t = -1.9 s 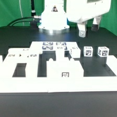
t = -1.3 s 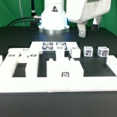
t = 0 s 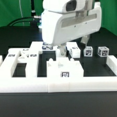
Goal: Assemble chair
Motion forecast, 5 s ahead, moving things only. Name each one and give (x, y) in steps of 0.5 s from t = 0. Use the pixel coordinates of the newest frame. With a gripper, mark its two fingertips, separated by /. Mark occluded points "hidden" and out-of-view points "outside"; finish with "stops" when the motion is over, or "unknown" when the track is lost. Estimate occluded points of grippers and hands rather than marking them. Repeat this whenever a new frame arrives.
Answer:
white chair seat: (65, 69) (65, 69) (65, 69) (65, 69) (65, 69) (64, 69) (70, 70) (82, 71) (95, 71) (97, 72) (97, 71)
gripper: (66, 55)/(81, 49) (65, 62)/(85, 58) (68, 63)/(90, 61) (67, 71)/(89, 68) (68, 72)/(88, 70) (78, 71)/(79, 71) (79, 71)/(80, 71) (100, 73)/(101, 73) (111, 74)/(112, 74) (109, 74)/(111, 74) (97, 61)/outside

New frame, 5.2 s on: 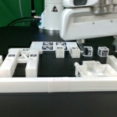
gripper: (86, 54)/(109, 51) (74, 50)/(95, 48) (70, 51)/(90, 49) (69, 51)/(88, 50) (68, 50)/(87, 49) (68, 51)/(86, 50) (67, 53)/(85, 52) (69, 54)/(83, 53) (72, 54)/(80, 53) (76, 42)/(85, 41) (77, 43)/(85, 42)

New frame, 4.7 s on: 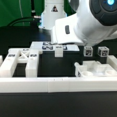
white chair leg: hidden hidden (85, 44) (90, 43) (95, 45) (105, 48) (112, 54) (114, 57) (113, 60) (113, 62) (112, 62)
gripper: (77, 41)/(85, 40) (79, 44)/(87, 43) (80, 45)/(90, 44) (87, 38)/(97, 37) (88, 40)/(99, 39) (101, 39)/(112, 38) (113, 44)/outside (111, 48)/outside (110, 52)/outside (109, 51)/outside (104, 48)/outside

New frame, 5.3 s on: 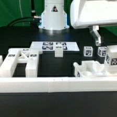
white chair seat: (96, 71) (96, 71) (96, 71) (96, 71) (96, 71) (96, 71) (99, 71) (102, 71) stops
white chair leg: (112, 62) (112, 62) (112, 62) (112, 62) (112, 62) (112, 62) (114, 61) (116, 61) stops
gripper: (104, 44)/outside (104, 45)/outside (100, 51)/outside (101, 54)/outside (109, 53)/outside (108, 52)/outside (109, 50)/outside (114, 50)/outside (116, 50)/outside (110, 49)/outside (109, 51)/outside

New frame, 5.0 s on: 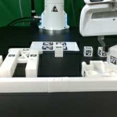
gripper: (109, 51)/outside (107, 54)/outside (114, 53)/outside (114, 53)/outside (113, 52)/outside (116, 51)/outside (114, 51)/outside (109, 51)/outside (108, 53)/outside (111, 54)/outside outside

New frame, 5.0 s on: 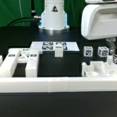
gripper: outside (116, 53)/outside (115, 53)/outside (116, 53)/outside (109, 52)/outside (109, 54)/outside (109, 56)/outside (115, 55)/outside (114, 54)/outside (116, 54)/outside (115, 53)/outside

